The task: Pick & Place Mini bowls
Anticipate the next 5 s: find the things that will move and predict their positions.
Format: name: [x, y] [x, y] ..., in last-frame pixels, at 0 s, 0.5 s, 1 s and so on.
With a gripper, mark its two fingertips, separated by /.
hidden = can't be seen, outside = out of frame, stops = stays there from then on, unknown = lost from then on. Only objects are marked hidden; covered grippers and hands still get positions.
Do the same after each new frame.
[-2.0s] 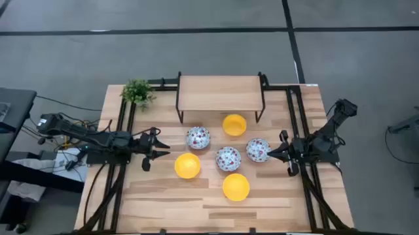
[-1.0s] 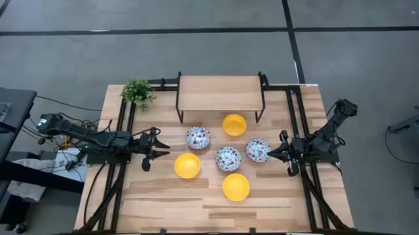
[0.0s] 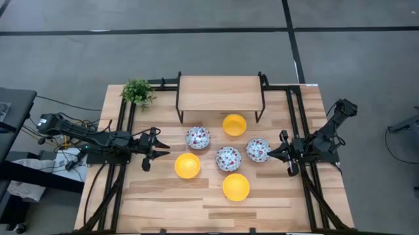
robot's left gripper: [171, 149]/[170, 153] [171, 149]/[170, 153] [171, 149]/[170, 153] [171, 148]/[170, 152] [170, 147]/[169, 150] [169, 134]/[169, 136] [173, 139]/[173, 142] [182, 142]/[181, 145] [182, 144]/[182, 148] [180, 141]/[180, 145] [179, 139]/[179, 143]
robot's right gripper: [267, 155]/[267, 155] [267, 155]/[267, 155] [267, 155]/[267, 155] [267, 154]/[267, 154] [273, 148]/[273, 148] [272, 142]/[272, 142] [272, 139]/[272, 139] [272, 139]/[272, 139] [273, 145]/[273, 145] [264, 143]/[264, 143] [253, 123]/[253, 123]

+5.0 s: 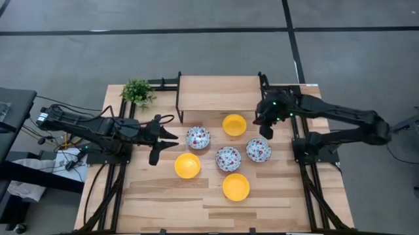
robot's left gripper: [179, 139]/[179, 143] [179, 143]/[179, 147] [181, 144]/[180, 149] [181, 146]/[181, 151] [173, 166]/[171, 171] [175, 171]/[173, 175] [179, 170]/[176, 174] stops
robot's right gripper: [253, 123]/[253, 123] [256, 138]/[256, 138] [260, 149]/[260, 149] stops

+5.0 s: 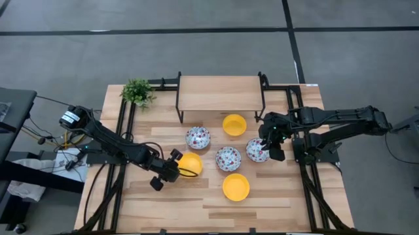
yellow mini bowl: [189, 164] [190, 164] [190, 164] [190, 164] [190, 163] [190, 158] [192, 148] [193, 138] [195, 127] [199, 123] [206, 131]
robot's left gripper: [179, 172]/[177, 175] [181, 171]/[179, 174] [182, 171]/[179, 174] [182, 171]/[180, 174] [182, 171]/[181, 173] [182, 172]/[182, 172] [183, 170]/[183, 170] [185, 158]/[185, 158] [193, 136]/[193, 136] [196, 137]/[196, 138] [201, 144]/[201, 144]
robot's right gripper: [261, 150]/[261, 146] [261, 150]/[261, 146] [261, 150]/[261, 146] [261, 150]/[261, 146] [261, 150]/[261, 146] [261, 150]/[261, 146] [259, 150]/[259, 146] [246, 145]/[245, 140] [230, 131]/[229, 127] [228, 122]/[227, 117] [218, 119]/[219, 115]

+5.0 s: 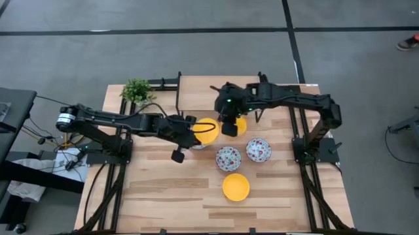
yellow mini bowl: [206, 131] [205, 130] [205, 128] [206, 127] [205, 126] [205, 125] [206, 124] [207, 124] [207, 124] [208, 125] [214, 130]
robot's left gripper: [201, 144]/[201, 144] [201, 143]/[201, 143] [201, 141]/[201, 141] [202, 139]/[202, 139] [202, 138]/[202, 138] [202, 138]/[202, 138] [202, 138]/[202, 138] [203, 136]/[203, 137] [203, 136]/[203, 136] [204, 136]/[204, 136] [205, 132]/[203, 138]

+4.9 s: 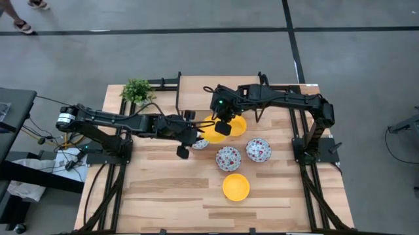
yellow mini bowl: [213, 129] [217, 132] [222, 127] [231, 112] [240, 94] [243, 88] stops
robot's left gripper: [205, 133]/[204, 138] [204, 131]/[203, 138] [192, 118]/[193, 126] [187, 115]/[188, 122] [187, 115]/[188, 122] [187, 115]/[188, 122] [187, 115]/[188, 122] [187, 115]/[188, 122] [187, 115]/[188, 122] [188, 120]/[189, 127] [189, 121]/[190, 128]
robot's right gripper: [217, 117]/[217, 117] [220, 118]/[220, 118] [223, 116]/[223, 116] [236, 92]/[236, 92] [246, 77]/[246, 77] [246, 78]/[246, 78] [246, 79]/[246, 78] [245, 71]/[247, 67] [254, 74]/[256, 69] [258, 101]/[258, 96] [250, 128]/[248, 123]

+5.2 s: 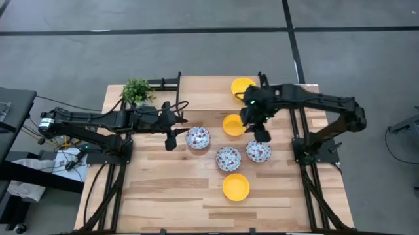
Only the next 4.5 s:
robot's right gripper: [245, 132]/[243, 127] [237, 139]/[236, 134] [234, 140]/[233, 136] [230, 138]/[230, 133] [234, 138]/[234, 133] [235, 139]/[235, 136] [236, 138]/[236, 138] [236, 137]/[236, 137] [235, 143]/[235, 143] [239, 147]/[239, 147]

